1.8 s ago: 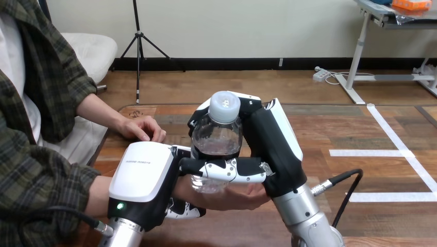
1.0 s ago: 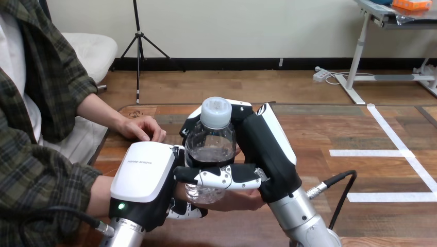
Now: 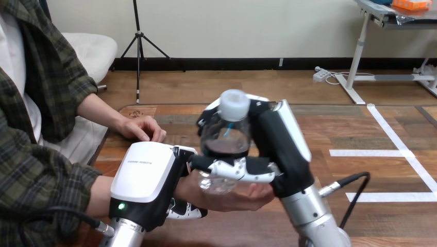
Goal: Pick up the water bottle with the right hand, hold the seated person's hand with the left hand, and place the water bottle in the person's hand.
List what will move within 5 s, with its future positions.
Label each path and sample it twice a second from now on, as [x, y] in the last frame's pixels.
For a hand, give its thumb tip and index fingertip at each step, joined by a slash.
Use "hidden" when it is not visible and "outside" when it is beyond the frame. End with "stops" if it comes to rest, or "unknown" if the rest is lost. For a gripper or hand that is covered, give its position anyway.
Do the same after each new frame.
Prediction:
clear plastic water bottle: [225, 143] [247, 132] [266, 125] [270, 123] [267, 128] [262, 141] [259, 148] [256, 152] [249, 156] [241, 159] [239, 162]
right robot hand: [190, 161]/[200, 128] [213, 145]/[224, 116] [233, 134]/[244, 108] [238, 130]/[251, 107] [236, 133]/[249, 112] [232, 145]/[244, 125] [231, 154]/[242, 132] [228, 158]/[238, 136] [221, 163]/[231, 141] [213, 171]/[222, 147] [211, 174]/[219, 149]
human hand on the right: [236, 151]/[275, 190] [231, 154]/[279, 185] [235, 154]/[277, 186] [238, 157]/[277, 186] [238, 160]/[277, 185] [233, 154]/[279, 182] [234, 162]/[278, 182] [233, 165]/[278, 185] [231, 171]/[278, 188] [235, 173]/[275, 195] [233, 176]/[266, 200]

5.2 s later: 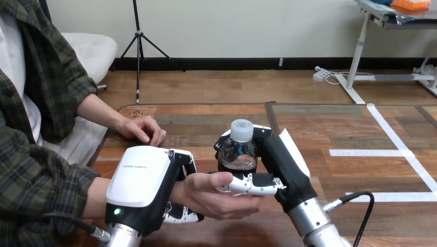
clear plastic water bottle: [238, 162] [237, 163] [237, 164] [236, 164] [237, 161] [240, 159] [242, 156] [243, 153] [244, 149] stops
left robot hand: [202, 218]/[193, 177] [202, 218]/[194, 178] [203, 218]/[196, 178] [203, 218]/[197, 178] [204, 216]/[197, 176] [205, 215]/[199, 173] [203, 214]/[200, 169] [200, 214]/[202, 164] [197, 214]/[203, 159] [193, 214]/[200, 152] [192, 213]/[201, 147]
right robot hand: [210, 176]/[217, 150] [209, 177]/[216, 151] [208, 178]/[216, 151] [208, 177]/[215, 151] [208, 173]/[217, 148] [209, 170]/[219, 146] [212, 166]/[221, 143] [213, 163]/[223, 140] [214, 160]/[225, 137] stops
human hand on the right: [232, 177]/[263, 201] [228, 181]/[261, 201] [225, 185]/[260, 201] [223, 187]/[259, 201] [224, 183]/[259, 198] [222, 180]/[259, 196] [219, 176]/[260, 193] [215, 171]/[261, 190] [210, 166]/[261, 187] [207, 142]/[262, 187] [221, 119]/[263, 187]

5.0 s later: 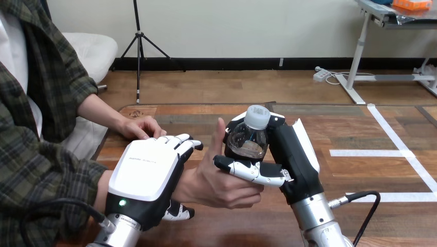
clear plastic water bottle: [246, 148] [247, 147] [248, 147] [247, 148] [247, 150] [246, 149] [245, 149] [245, 149] [242, 149] [238, 150] [237, 151]
right robot hand: [214, 160]/[225, 135] [216, 160]/[227, 134] [216, 161]/[227, 133] [215, 163]/[225, 134] [216, 164]/[225, 136] [215, 164]/[223, 135] [214, 165]/[222, 134] [214, 166]/[221, 133] [213, 166]/[218, 122] [214, 168]/[222, 100] [216, 168]/[235, 82]
human hand on the right: [221, 119]/[263, 187] [225, 126]/[264, 187] [229, 127]/[264, 187] [228, 129]/[264, 189] [229, 131]/[264, 190] [227, 130]/[263, 190] [226, 131]/[263, 190] [226, 131]/[263, 190] [224, 131]/[261, 188] [221, 132]/[258, 188] [219, 133]/[256, 187]

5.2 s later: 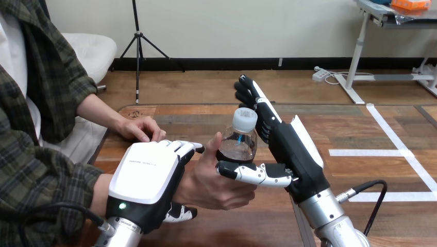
clear plastic water bottle: [236, 150] [235, 151] [233, 153] [231, 154] [222, 148] [207, 138] [193, 127] [180, 100] [169, 84] [163, 74] [159, 66]
left robot hand: [195, 213]/[202, 149] [195, 213]/[202, 149] [198, 212]/[203, 140] [200, 212]/[204, 131] [208, 202]/[205, 122] [219, 187]/[205, 114] [231, 171]/[206, 105] [210, 156]/[195, 102] [204, 156]/[199, 107] [204, 158]/[204, 111] [205, 159]/[206, 114]
right robot hand: [218, 166]/[242, 77] [216, 167]/[240, 78] [219, 168]/[244, 79] [222, 168]/[249, 81] [231, 162]/[258, 82] [244, 151]/[272, 82] [258, 140]/[285, 83] [273, 134]/[288, 87] [286, 131]/[294, 92] stops
human hand on the left: [148, 141]/[162, 139] [148, 141]/[162, 139] [148, 140]/[162, 138] [148, 139]/[161, 136] [147, 138]/[161, 135] [146, 136]/[160, 133] [145, 134]/[160, 131] [122, 120]/[136, 125] [107, 104]/[125, 96] [102, 94]/[122, 82] [99, 88]/[119, 74]
human hand on the right: [219, 132]/[256, 186] [218, 134]/[255, 186] [218, 137]/[253, 187] [219, 139]/[251, 187] [209, 137]/[238, 177] [193, 131]/[218, 158] [176, 126]/[199, 140] [171, 112]/[185, 119] [169, 104]/[177, 103] [165, 94]/[171, 93] [161, 85]/[167, 86]

